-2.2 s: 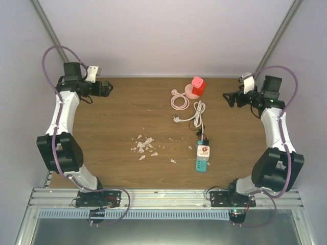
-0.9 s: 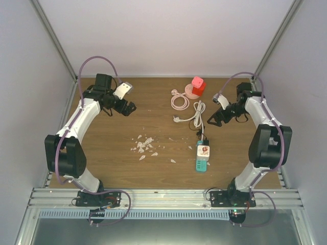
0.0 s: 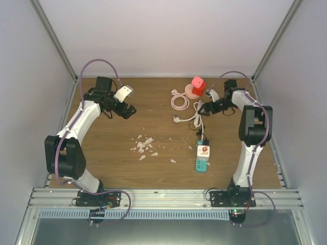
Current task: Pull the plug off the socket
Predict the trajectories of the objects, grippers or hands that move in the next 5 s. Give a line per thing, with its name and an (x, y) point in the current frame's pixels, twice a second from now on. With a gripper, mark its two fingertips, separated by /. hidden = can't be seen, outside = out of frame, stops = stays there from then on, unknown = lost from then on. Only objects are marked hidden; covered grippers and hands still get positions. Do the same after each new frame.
teal power strip with white cord: (202, 156) (200, 155) (199, 154) (197, 153) (193, 151) (192, 150) (192, 150) (192, 150) (191, 149) (187, 146) (182, 143)
black power adapter with thin cable: (206, 142) (201, 142) (196, 142) (192, 141) (187, 139) (185, 139) (185, 139) (185, 139) (184, 139) (179, 138) (173, 137)
white cube plug with picture: (203, 153) (202, 151) (200, 150) (198, 149) (194, 146) (193, 145) (193, 145) (193, 145) (192, 143) (188, 140) (183, 138)
robot's left gripper: (123, 102)/(136, 112) (122, 102)/(135, 112) (122, 103)/(135, 114) (115, 105)/(128, 114) (109, 105)/(122, 113) (123, 104)/(134, 114) (136, 109)/(145, 120) (136, 108)/(146, 119) (131, 106)/(142, 118) (132, 100)/(143, 113) (134, 101)/(144, 116)
robot's right gripper: (198, 113)/(207, 110) (185, 117)/(192, 114) (167, 125)/(172, 119) (148, 132)/(152, 125) (139, 139)/(141, 129) (158, 125)/(160, 109) (186, 145)/(192, 128) (191, 151)/(197, 135) (192, 150)/(195, 139) (188, 148)/(188, 136) (183, 144)/(181, 133)

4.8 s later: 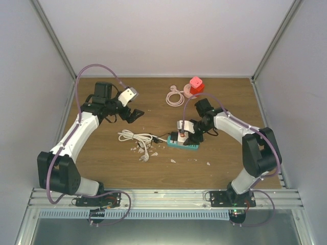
black power adapter with thin cable: (174, 136) (172, 137) (172, 137) (172, 137) (172, 137) (172, 137) (172, 139) (168, 140) (150, 117) (127, 86) (111, 90)
robot's left gripper: (132, 100)/(143, 113) (145, 107)/(150, 124) (165, 124)/(165, 139) (171, 129)/(169, 142) (172, 133)/(171, 139) (172, 134)/(171, 138) (172, 136)/(170, 141) (167, 136)/(166, 141) (150, 104)/(150, 109) (124, 80)/(126, 83) (105, 89)/(108, 90)

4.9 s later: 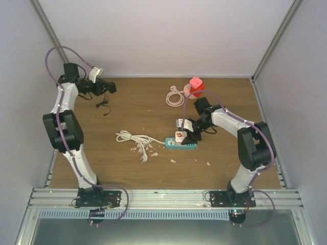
black power adapter with thin cable: (112, 87) (107, 99) (107, 101) stops
robot's left gripper: (110, 84)/(112, 86) (105, 95)/(107, 96) (104, 98)/(107, 99) (100, 96)/(107, 98) (109, 84)/(118, 94) (149, 106)/(151, 120) (168, 120)/(165, 136) (177, 129)/(174, 144) (182, 133)/(180, 147) (181, 135)/(180, 146) (179, 136)/(178, 147)
robot's right gripper: (182, 144)/(180, 134) (182, 144)/(181, 134) (182, 144)/(181, 133) (184, 148)/(183, 134) (188, 143)/(189, 128) (192, 150)/(193, 135) (192, 149)/(193, 135) (191, 148)/(192, 137) (191, 148)/(192, 140) (190, 150)/(191, 141) (190, 151)/(191, 143)

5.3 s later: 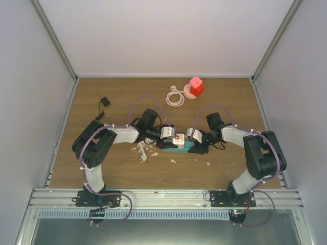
white cube plug with picture: (178, 141) (177, 141) (161, 123) (134, 106) (102, 103) (88, 109) (87, 113) stops
robot's left gripper: (178, 136)/(177, 147) (178, 137)/(176, 147) (166, 121)/(166, 132) (132, 97)/(136, 107) (94, 100)/(101, 107) (83, 107)/(90, 113) (82, 109)/(89, 116) (81, 107)/(92, 117) (84, 89)/(98, 98) (91, 81)/(107, 86) (99, 84)/(114, 91)
robot's right gripper: (189, 151)/(190, 143) (190, 151)/(191, 142) (191, 152)/(192, 141) (191, 151)/(193, 135) (188, 143)/(191, 126) (185, 142)/(188, 127) (183, 145)/(185, 129) (180, 147)/(181, 131) (172, 148)/(171, 132) (152, 144)/(152, 128) (142, 151)/(141, 136)

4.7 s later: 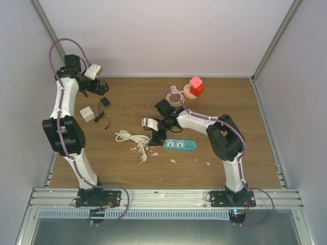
teal power strip with white cord: (180, 144) (180, 144) (183, 145) (193, 143) (215, 140) (237, 143) (248, 146) stops
robot's left gripper: (93, 84)/(109, 89) (101, 84)/(116, 91) (102, 84)/(116, 91) (102, 84)/(116, 91) (101, 80)/(116, 88) (102, 77)/(117, 85) (114, 77)/(127, 86) (154, 91)/(161, 104) (168, 95)/(172, 107) (175, 98)/(179, 110) (174, 101)/(177, 113)
robot's right gripper: (149, 146)/(149, 130) (142, 151)/(142, 136) (151, 146)/(152, 138) (169, 139)/(169, 137) (191, 130)/(191, 129) (220, 126)/(220, 125) (238, 127)/(239, 127) (234, 126)/(240, 127) (231, 127)/(242, 128) (231, 128)/(244, 129) (232, 123)/(246, 123)

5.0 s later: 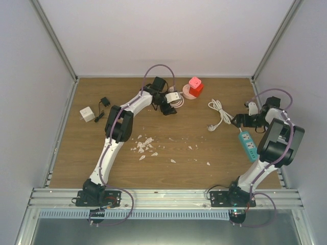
round pink corded socket with red and pink cube plugs: (193, 89) (185, 93) (176, 103) (171, 118) (168, 129) (166, 131) stops
robot's left gripper: (173, 102)/(176, 113) (167, 114)/(169, 123) (167, 130)/(167, 139) (162, 148)/(161, 157) (155, 159)/(153, 168) (142, 146)/(141, 155) (141, 129)/(142, 140) (146, 115)/(153, 124) (150, 116)/(157, 121) (154, 120)/(160, 122) (157, 122)/(162, 123)
robot's right gripper: (232, 122)/(246, 122) (230, 119)/(243, 119) (224, 119)/(237, 117) (221, 122)/(232, 118) (215, 127)/(225, 119) (208, 129)/(217, 119) (194, 133)/(202, 120) (175, 137)/(183, 122) (168, 140)/(175, 125) (167, 142)/(175, 129) (165, 140)/(172, 129)

